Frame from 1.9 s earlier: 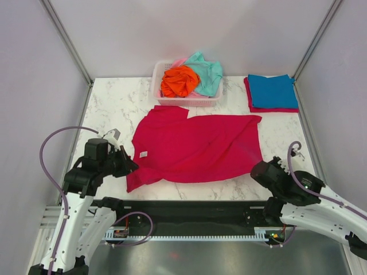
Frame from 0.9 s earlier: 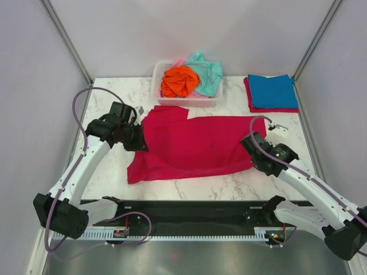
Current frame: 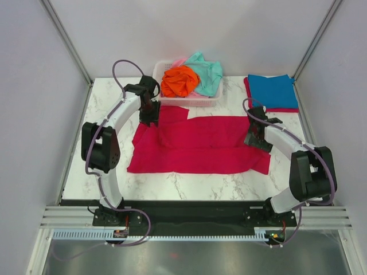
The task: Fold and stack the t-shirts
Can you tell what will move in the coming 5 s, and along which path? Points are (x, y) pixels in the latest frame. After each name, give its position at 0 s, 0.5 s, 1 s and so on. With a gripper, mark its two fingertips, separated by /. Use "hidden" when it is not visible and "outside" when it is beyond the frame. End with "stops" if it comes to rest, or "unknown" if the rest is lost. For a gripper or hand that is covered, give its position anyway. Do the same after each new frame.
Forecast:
robot's left gripper: (151, 126)/(158, 126) (135, 150)/(146, 145) (136, 170)/(145, 162) (132, 174)/(141, 164) (131, 161)/(131, 161) (127, 155)/(127, 155) (126, 165)/(127, 162) (118, 156)/(125, 147) (138, 100)/(147, 96) (145, 105)/(153, 103) (150, 106)/(157, 104)
robot's right gripper: (250, 145)/(265, 151) (262, 144)/(277, 157) (260, 163)/(267, 174) (265, 170)/(265, 170) (272, 166)/(272, 166) (281, 159)/(281, 159) (280, 159)/(286, 170) (284, 135)/(294, 153) (266, 128)/(278, 141) (260, 127)/(273, 138) (260, 126)/(273, 137)

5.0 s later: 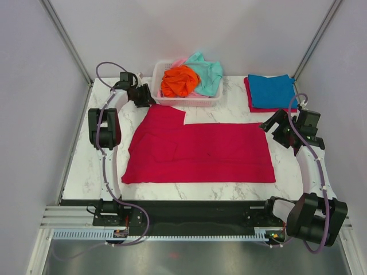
robot's left gripper: (150, 106)/(157, 104) (155, 109)/(155, 109) (152, 117)/(152, 117) (155, 111)/(155, 111) (156, 113)/(156, 113) (156, 113)/(156, 113) (155, 102)/(155, 102) (153, 101)/(153, 101) (150, 124)/(150, 124) (148, 141)/(148, 141) (143, 148)/(150, 146)
robot's right gripper: (260, 126)/(273, 137) (260, 126)/(273, 137) (253, 127)/(267, 137) (259, 119)/(271, 126) (258, 120)/(266, 124) (261, 122)/(261, 122) (262, 114)/(262, 114) (265, 107)/(265, 107) (271, 119)/(271, 119) (271, 133)/(271, 133) (272, 131)/(284, 141)

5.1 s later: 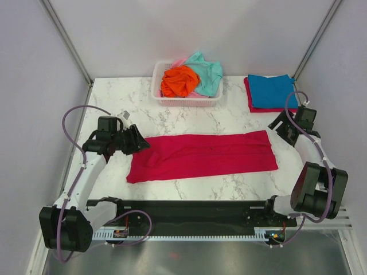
crimson t-shirt: (200, 156) (191, 152) (173, 145) (151, 150) (147, 149) (146, 149) (146, 148) stops
robot's left gripper: (143, 149)/(150, 146) (144, 157)/(150, 152) (131, 132)/(138, 127) (123, 102)/(130, 99) (128, 78)/(139, 73) (109, 94)/(123, 87) (115, 123)/(126, 116) (122, 110)/(131, 104) (106, 116)/(118, 107) (127, 168)/(142, 159) (129, 185)/(146, 176)
robot's right gripper: (269, 126)/(281, 136) (228, 146)/(243, 150) (195, 152)/(209, 154) (148, 180)/(163, 181) (155, 171)/(172, 168) (182, 173)/(198, 169) (180, 181)/(186, 180) (178, 196)/(178, 196) (166, 197)/(179, 193) (173, 196)/(184, 193) (178, 197)/(178, 197)

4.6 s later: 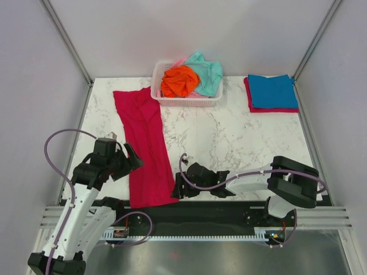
crimson t-shirt: (146, 147) (148, 145) (149, 145) (151, 146) (151, 146) (153, 149) (152, 147) (149, 137) (147, 132) stops
robot's left gripper: (128, 172)/(143, 163) (128, 188)/(145, 179) (148, 206)/(166, 203) (151, 205)/(165, 200) (153, 203)/(160, 200) (160, 198)/(160, 198) (158, 197)/(158, 197) (146, 168)/(146, 168) (130, 147)/(130, 147) (130, 145)/(130, 145) (121, 131)/(135, 120)
robot's right gripper: (171, 196)/(181, 194) (182, 192)/(182, 192) (191, 176)/(191, 176) (194, 180)/(194, 180) (195, 181)/(195, 181) (197, 189)/(197, 189) (194, 187)/(194, 187) (178, 151)/(178, 151) (165, 127)/(165, 127) (164, 125)/(164, 125) (163, 116)/(176, 116)

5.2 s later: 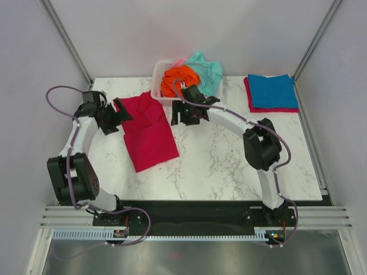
crimson t-shirt: (147, 131) (147, 131) (146, 131) (146, 131) (146, 132) (155, 138) (169, 156) (173, 159) (173, 151) (170, 150) (169, 143)
robot's left gripper: (118, 129)/(133, 119) (123, 154)/(137, 144) (134, 170)/(149, 160) (134, 178)/(146, 170) (140, 171)/(141, 170) (148, 165)/(148, 165) (157, 183)/(157, 183) (151, 177)/(151, 177) (150, 156)/(150, 156) (142, 143)/(142, 143) (143, 124)/(143, 124)
robot's right gripper: (172, 124)/(186, 124) (170, 156)/(181, 156) (174, 156)/(175, 156) (175, 158)/(175, 158) (174, 158)/(175, 158) (185, 169)/(185, 169) (199, 192)/(200, 192) (197, 182)/(197, 182) (199, 146)/(199, 146) (192, 137)/(192, 137) (189, 122)/(189, 122)

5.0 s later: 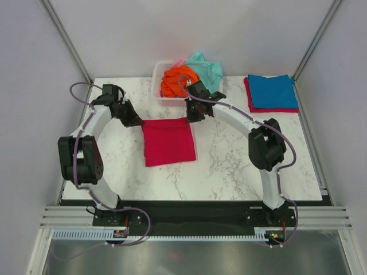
crimson t-shirt: (169, 142) (162, 136) (162, 136) (163, 139) (171, 157) (174, 159) (174, 159) (174, 159) (173, 159) (199, 149) (221, 138)
robot's left gripper: (143, 123)/(143, 123) (134, 120)/(145, 109) (130, 124)/(143, 113) (130, 151)/(145, 143) (130, 149)/(144, 142) (131, 149)/(145, 142) (131, 149)/(146, 143) (132, 149)/(146, 142) (132, 150)/(147, 143) (133, 150)/(147, 144) (135, 149)/(150, 145)
robot's right gripper: (188, 121)/(189, 121) (191, 116)/(206, 116) (179, 138)/(193, 139) (179, 154)/(180, 154) (180, 184)/(195, 181) (192, 166)/(209, 164) (191, 153)/(207, 154) (188, 148)/(201, 150) (191, 153)/(193, 153) (206, 147)/(206, 147) (239, 119)/(239, 119)

